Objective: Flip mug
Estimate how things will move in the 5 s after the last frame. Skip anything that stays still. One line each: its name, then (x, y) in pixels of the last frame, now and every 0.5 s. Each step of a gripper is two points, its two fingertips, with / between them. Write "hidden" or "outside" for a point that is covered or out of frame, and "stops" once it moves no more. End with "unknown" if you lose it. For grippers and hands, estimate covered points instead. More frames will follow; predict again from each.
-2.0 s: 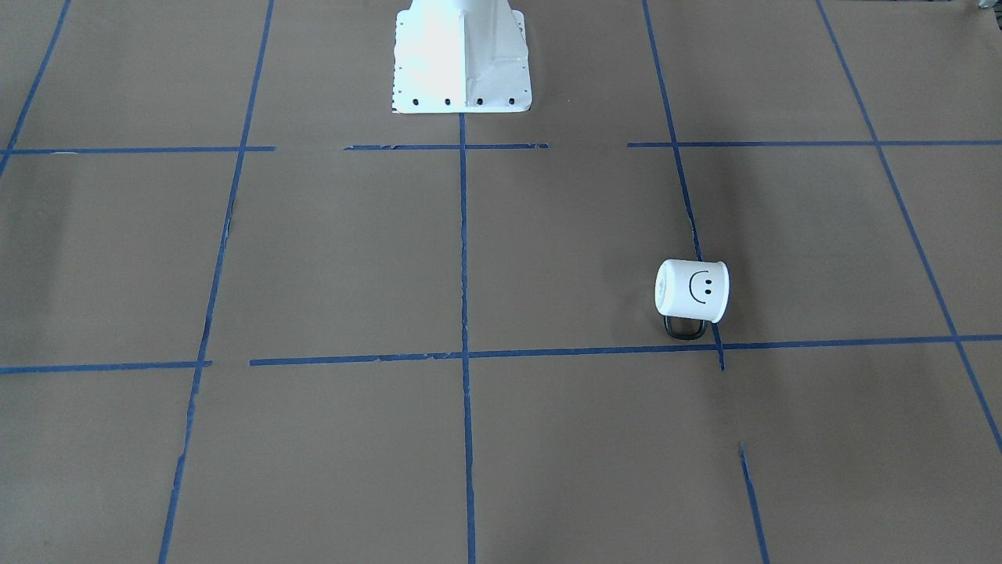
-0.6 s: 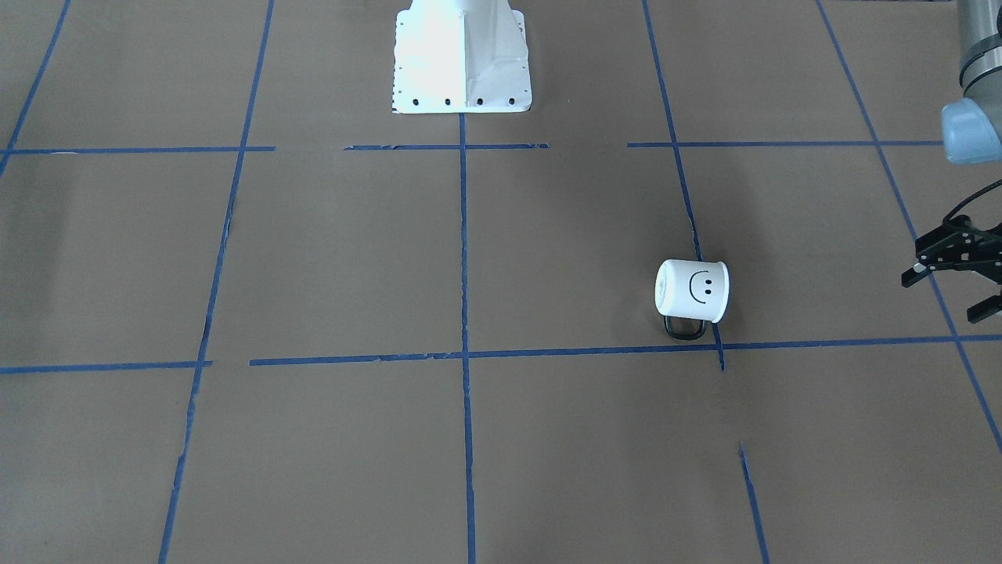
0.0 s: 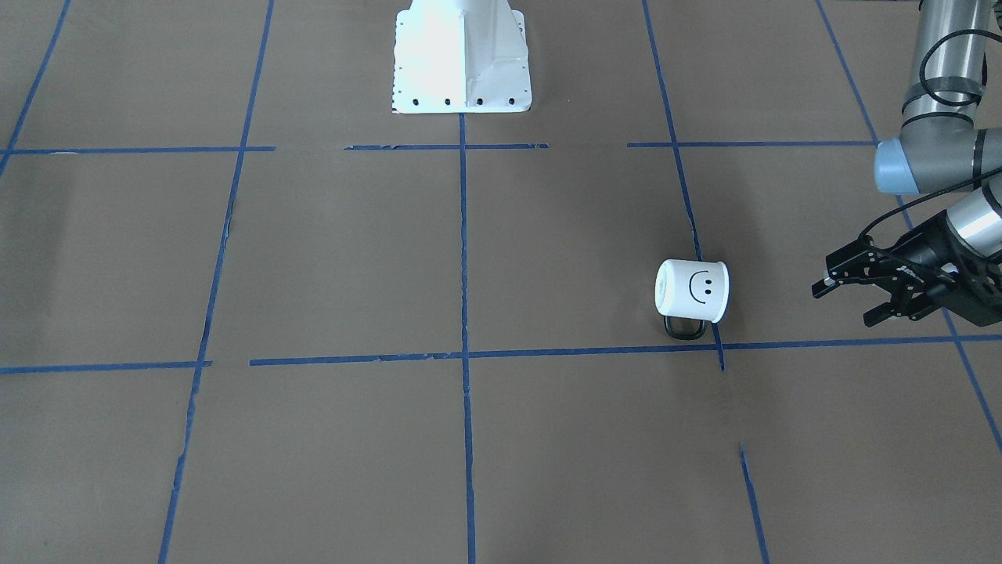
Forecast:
robot's left gripper: (863, 321)/(815, 294) (839, 314)/(798, 299) (827, 311)/(793, 295) (789, 304)/(762, 287) (763, 299)/(740, 282) (740, 292)/(718, 275) (722, 291)/(700, 274) (712, 290)/(693, 275) (706, 288)/(690, 276) (704, 287)/(689, 275) (696, 283)/(684, 273)

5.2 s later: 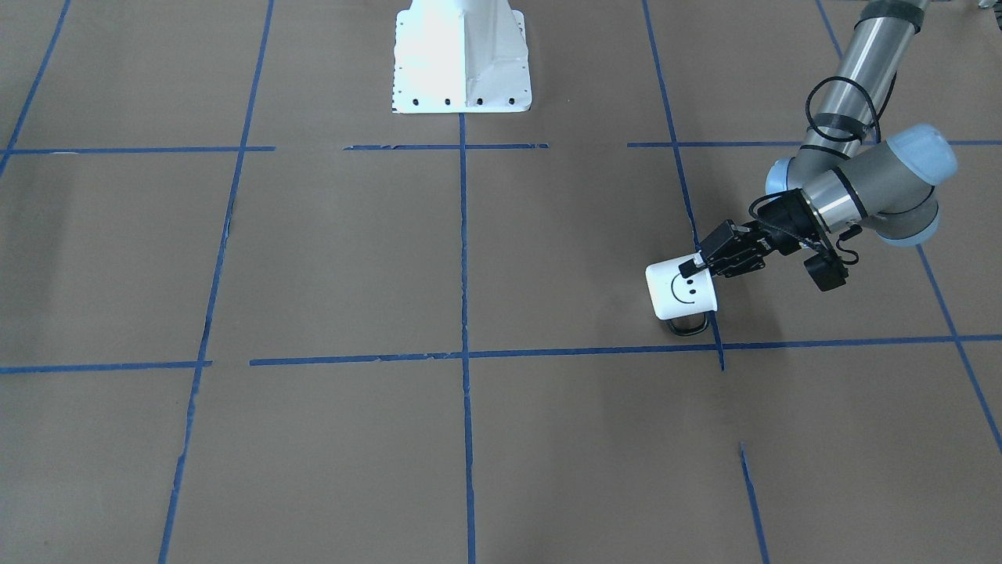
white smiley mug: (681, 290) (662, 284) (636, 272) (599, 263) (551, 262) (490, 272) (461, 272) (459, 270) (465, 271) stops
robot's left gripper: (689, 280)/(679, 273) (669, 269)/(667, 267) (646, 255)/(644, 254) (603, 244)/(601, 243) (547, 243)/(544, 242) (466, 251)/(461, 251) (425, 259)/(421, 259) (430, 256)/(425, 256) (437, 258)/(433, 257) (445, 260)/(441, 260) (447, 257)/(436, 255)

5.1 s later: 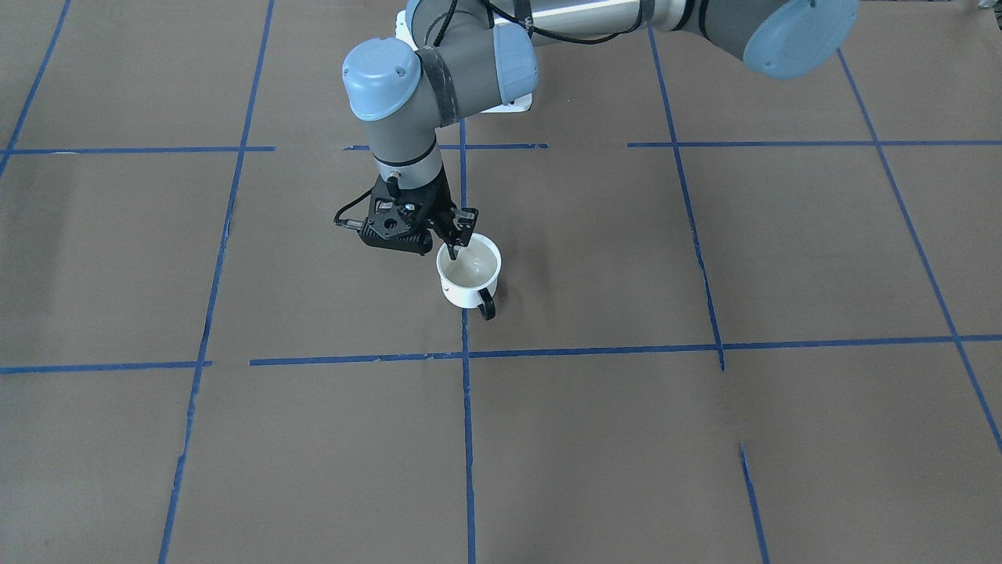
robot's left gripper: (451, 256)/(430, 253) (462, 247)/(406, 238) (503, 251)/(442, 235) (592, 284)/(524, 262) (711, 329)/(640, 298) (845, 331)/(772, 304) (1000, 294)/(929, 279) outside outside outside outside

